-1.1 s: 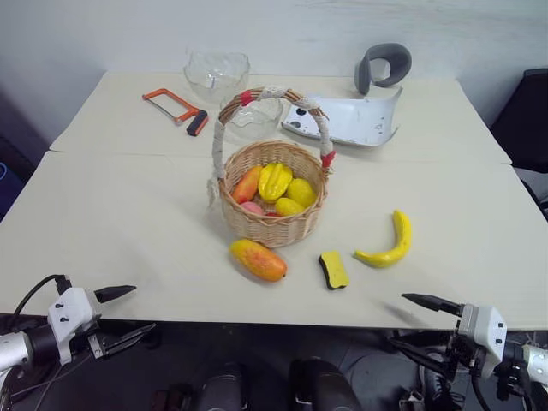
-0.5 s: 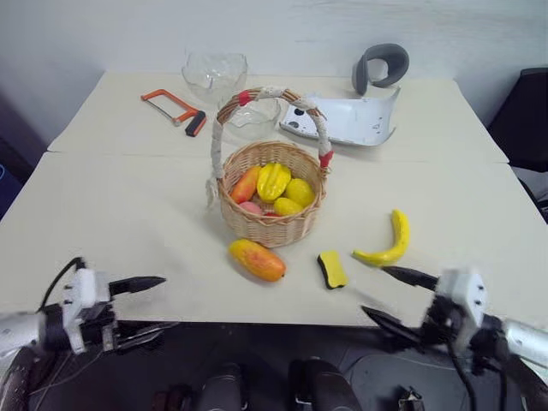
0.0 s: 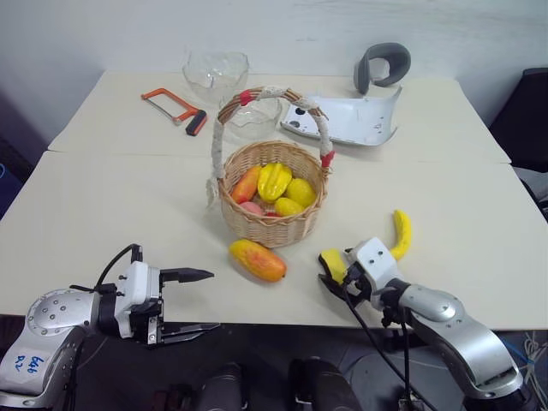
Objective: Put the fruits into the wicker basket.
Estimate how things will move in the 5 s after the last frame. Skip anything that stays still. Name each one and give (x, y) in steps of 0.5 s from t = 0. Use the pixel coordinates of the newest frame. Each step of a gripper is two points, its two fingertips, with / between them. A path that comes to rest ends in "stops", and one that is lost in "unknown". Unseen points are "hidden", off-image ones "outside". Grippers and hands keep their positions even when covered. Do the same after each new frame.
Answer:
yellow and black sponge: (334, 268) (372, 247) (486, 237) (478, 241) (501, 254) (492, 250) (491, 249) (496, 253) (495, 253) (496, 253) (487, 247)
orange-yellow mango: (258, 260) (260, 260) (251, 262) (251, 262) (265, 262) (268, 266) (266, 268) (265, 158) (280, 197) (280, 198) (271, 197)
wicker basket: (272, 187) (275, 187) (260, 188) (261, 188) (282, 188) (277, 187) (276, 187) (280, 188) (280, 188) (280, 188) (270, 187)
left gripper: (215, 275)/(221, 325) (223, 266)/(230, 315) (246, 257)/(253, 309) (211, 248)/(219, 293) (199, 241)/(202, 278) (256, 245)/(264, 282) (247, 259)/(252, 281) (241, 167)/(259, 184) (239, 175)/(260, 210) (183, 220)/(185, 261) (208, 231)/(212, 273)
right gripper: (343, 250)/(318, 275) (376, 237)/(353, 251) (486, 227)/(467, 233) (485, 207)/(458, 236) (356, 241)/(348, 296) (377, 263)/(365, 313) (379, 277)/(365, 323) (427, 227)/(395, 255) (428, 230)/(395, 265) (482, 267)/(460, 306) (399, 228)/(398, 266)

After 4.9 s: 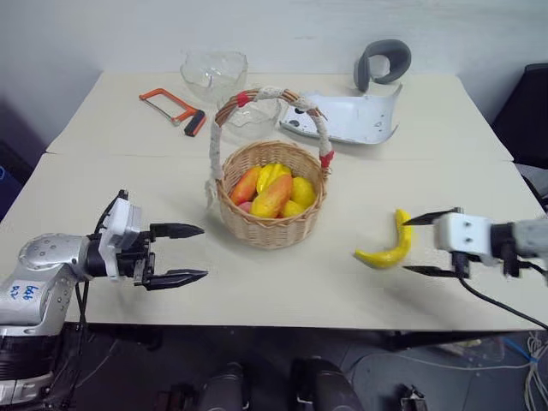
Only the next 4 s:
orange-yellow mango: (271, 197) (270, 197) (266, 197) (267, 197) (263, 196) (259, 195) (309, 189) (371, 182) (401, 192)
yellow banana: (392, 245) (397, 245) (322, 182) (246, 130) (244, 155) (241, 181) (300, 172) (372, 161) (405, 173)
wicker basket: (271, 187) (269, 187) (265, 187) (267, 187) (263, 186) (259, 186) (317, 180) (388, 174) (419, 186)
left gripper: (205, 231)/(208, 272) (219, 232)/(229, 277) (192, 227)/(208, 266) (177, 219)/(198, 253) (184, 217)/(204, 254) (191, 216)/(211, 254) (202, 214)/(218, 251) (215, 210)/(228, 248) (224, 204)/(235, 242)
right gripper: (402, 223)/(402, 267) (388, 245)/(386, 261) (317, 186)/(305, 207) (256, 130)/(240, 150) (287, 134)/(272, 159) (319, 138)/(304, 169) (356, 149)/(345, 170) (424, 158)/(413, 168) (456, 176)/(448, 182)

